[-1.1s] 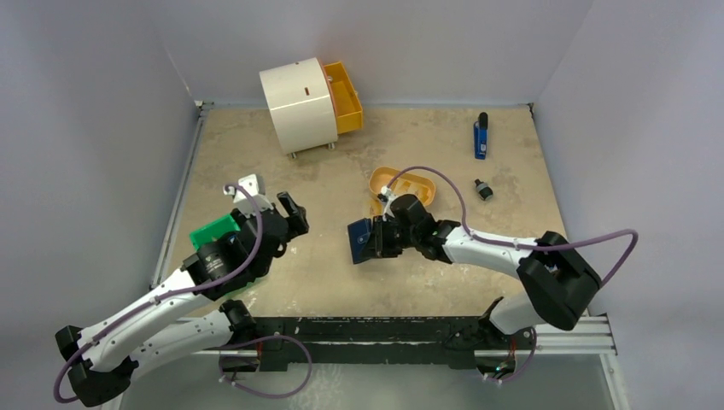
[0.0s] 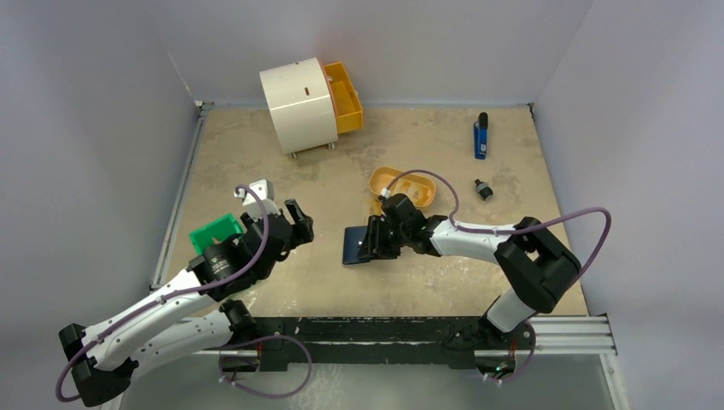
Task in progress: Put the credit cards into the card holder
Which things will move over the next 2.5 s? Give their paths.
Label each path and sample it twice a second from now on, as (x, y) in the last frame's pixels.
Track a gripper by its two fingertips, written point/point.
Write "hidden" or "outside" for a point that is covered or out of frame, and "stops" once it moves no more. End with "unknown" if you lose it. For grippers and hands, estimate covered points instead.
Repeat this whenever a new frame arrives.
robot's left gripper: (283, 226)/(310, 219) (284, 226)/(310, 219) (284, 227)/(311, 220) (282, 227)/(310, 218) (273, 233)/(300, 213) (303, 205)/(339, 201)
robot's right gripper: (359, 255)/(369, 256) (361, 254)/(370, 255) (360, 252)/(369, 252) (360, 249)/(373, 249) (397, 192)/(429, 196) (441, 155)/(479, 161)

